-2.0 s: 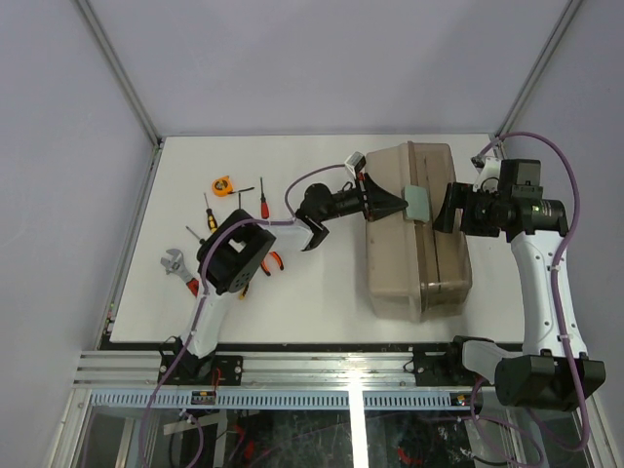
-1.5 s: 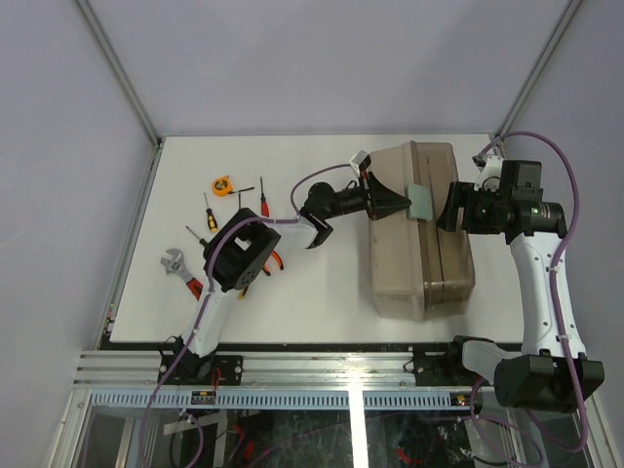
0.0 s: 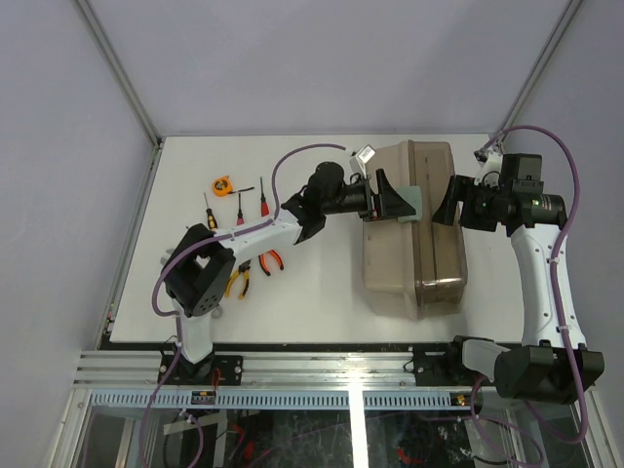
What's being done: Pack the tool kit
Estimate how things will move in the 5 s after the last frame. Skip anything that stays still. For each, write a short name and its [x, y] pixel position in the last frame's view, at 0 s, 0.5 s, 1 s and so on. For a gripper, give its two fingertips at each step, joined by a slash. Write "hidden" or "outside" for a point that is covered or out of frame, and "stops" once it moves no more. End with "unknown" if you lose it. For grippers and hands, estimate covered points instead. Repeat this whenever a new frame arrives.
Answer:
beige cantilever toolbox: [414, 229] [413, 229] [418, 229] [428, 230] [431, 230] [431, 230] [431, 230] [433, 229] [443, 229] stops
robot's left gripper: [398, 219]/[413, 215] [388, 212]/[403, 205] [356, 205]/[375, 197] [356, 212]/[374, 203] [353, 207]/[373, 200] [362, 171]/[385, 165] [387, 157]/[408, 152] [378, 162]/[399, 156] [371, 166]/[393, 160] [387, 200]/[410, 205] [388, 232]/[420, 231]
robot's right gripper: [432, 219]/[459, 223] [431, 218]/[457, 223] [427, 210]/[451, 215] [416, 199]/[437, 204] [423, 197]/[447, 202] [444, 202]/[474, 207] [449, 214]/[481, 220] [459, 225]/[488, 230] [472, 228]/[492, 229] stops

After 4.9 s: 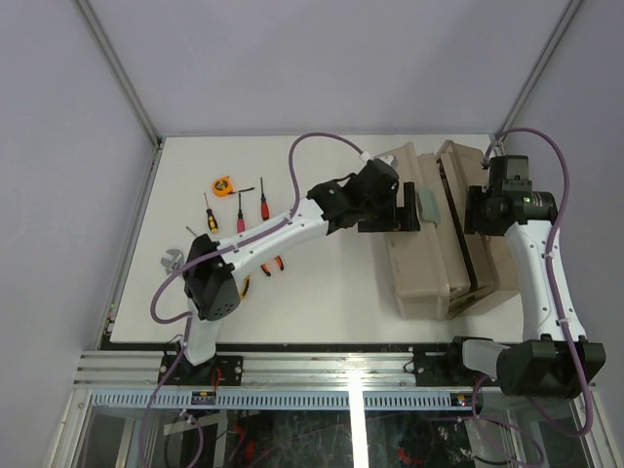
beige cantilever toolbox: [446, 229] [446, 229] [445, 229] [445, 229] [465, 228] [454, 222] [440, 210] [424, 206] [415, 206] stops
robot's left gripper: [386, 231]/[418, 229] [380, 227]/[413, 227] [332, 197]/[366, 194] [318, 202]/[351, 198] [307, 197]/[339, 191] [291, 201]/[324, 195] [272, 197]/[304, 190] [261, 198]/[294, 189] [254, 199]/[288, 189] [251, 198]/[285, 188] [224, 213]/[256, 204]
robot's right gripper: [471, 230]/[494, 231] [455, 205]/[482, 207] [422, 252]/[443, 255] [414, 261]/[414, 261] [421, 253]/[421, 253] [383, 255]/[384, 255] [360, 252]/[360, 252] [338, 263]/[339, 263] [303, 239]/[319, 237] [298, 230]/[320, 227] [336, 205]/[365, 202]

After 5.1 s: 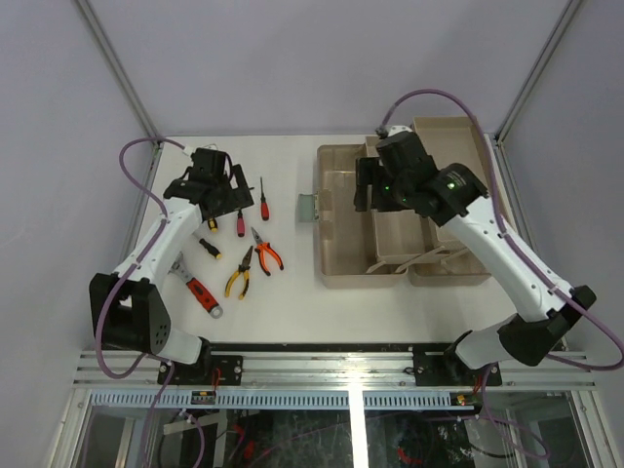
beige cantilever toolbox: [410, 207] [409, 207] [409, 207] [405, 210] [394, 213] [387, 213] stops
robot's left gripper: [218, 214]/[250, 204] [217, 220]/[249, 210] [218, 221]/[250, 211] [217, 221]/[249, 212] [216, 223]/[248, 214] [204, 241]/[236, 229] [189, 271]/[215, 249] [183, 306]/[206, 282] [184, 300]/[203, 277] [189, 291]/[207, 273] [203, 288]/[215, 278]
robot's right gripper: [357, 200]/[388, 199] [426, 188]/[458, 189] [425, 197]/[433, 197] [424, 203]/[425, 203] [406, 210]/[407, 210] [388, 210]/[403, 210] [385, 152]/[417, 150] [376, 158]/[407, 154] [378, 158]/[409, 154] [388, 185]/[420, 181] [391, 199]/[423, 195]

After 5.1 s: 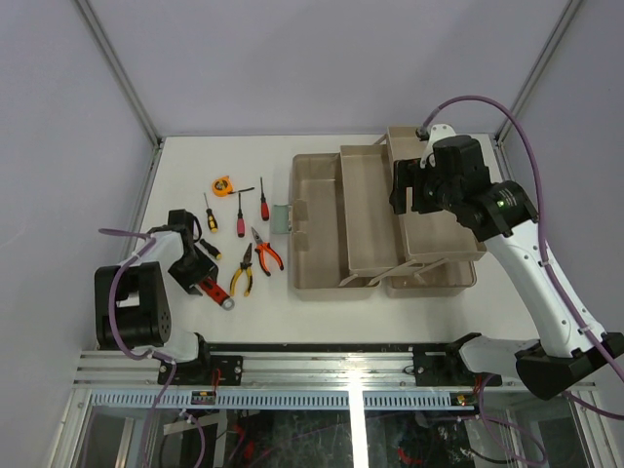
red-handled adjustable wrench: [202, 280] [199, 280] [199, 280] [199, 280] [199, 280] [198, 278] [195, 264] [194, 250] [241, 206] [312, 191] [327, 223]
robot's left gripper: [204, 292]/[216, 282] [201, 295]/[218, 280] [197, 286]/[215, 272] [197, 284]/[205, 277] [190, 284]/[206, 272] [196, 278]/[199, 275] [191, 263]/[196, 259] [189, 244]/[193, 240] [251, 184]/[256, 182] [313, 186]/[318, 185] [326, 218]/[331, 217]
robot's right gripper: [392, 199]/[424, 194] [391, 197]/[424, 193] [395, 205]/[427, 201] [396, 206]/[429, 201] [394, 206]/[426, 201] [393, 204]/[426, 200] [390, 202]/[423, 198] [392, 202]/[427, 197] [391, 201]/[426, 198] [401, 205]/[436, 204] [414, 211]/[451, 212]

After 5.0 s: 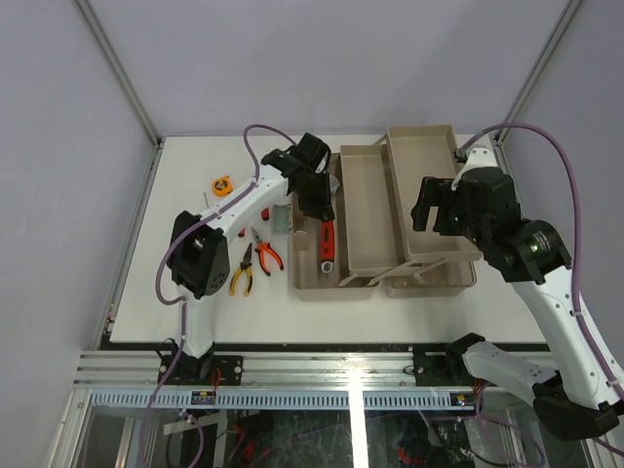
red-handled adjustable wrench: [327, 222] [328, 233] [328, 238] [328, 242] [324, 246] [319, 251] stops
robot's left gripper: [326, 218]/[331, 217] [326, 230]/[331, 229] [325, 235]/[331, 234] [324, 241]/[336, 239] [316, 235]/[335, 233] [326, 214]/[327, 214] [262, 197]/[265, 196] [216, 245]/[232, 242] [220, 267]/[236, 268] [226, 277]/[241, 278] [236, 278]/[236, 278]
robot's right gripper: [413, 211]/[450, 212] [421, 218]/[459, 219] [430, 217]/[470, 219] [437, 221]/[477, 224] [435, 220]/[475, 222] [433, 218]/[473, 220] [434, 218]/[474, 220] [404, 209]/[441, 208] stops

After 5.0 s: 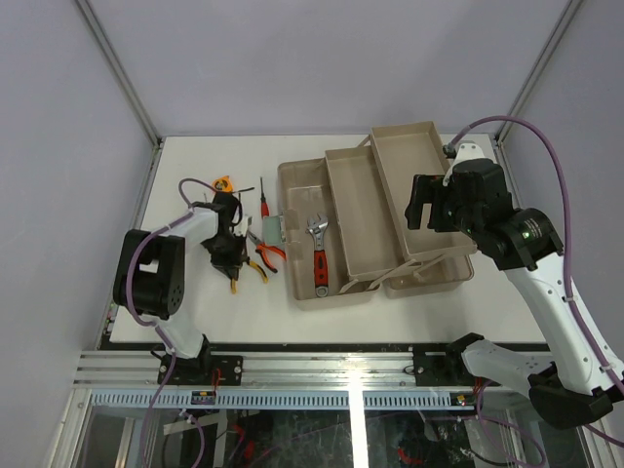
yellow-handled pliers: [247, 266] [256, 204] [281, 166] [340, 177] [372, 185] [369, 188] stops
robot's left gripper: [236, 278]/[237, 278] [217, 231]/[218, 231] [302, 173]/[303, 173] [349, 184]/[350, 184] [362, 196]/[363, 196] [354, 193]/[363, 193] [347, 172]/[360, 172] [223, 204]/[241, 193] [242, 260]/[257, 248] [252, 263]/[264, 253] [255, 262]/[266, 251]
robot's right gripper: [408, 211]/[444, 211] [411, 213]/[448, 212] [393, 184]/[433, 181] [407, 182]/[448, 181] [416, 190]/[458, 190] [420, 195]/[462, 194] [421, 200]/[463, 199] [416, 208]/[457, 207] [412, 207]/[453, 209] [412, 202]/[453, 203] [410, 201]/[451, 202]

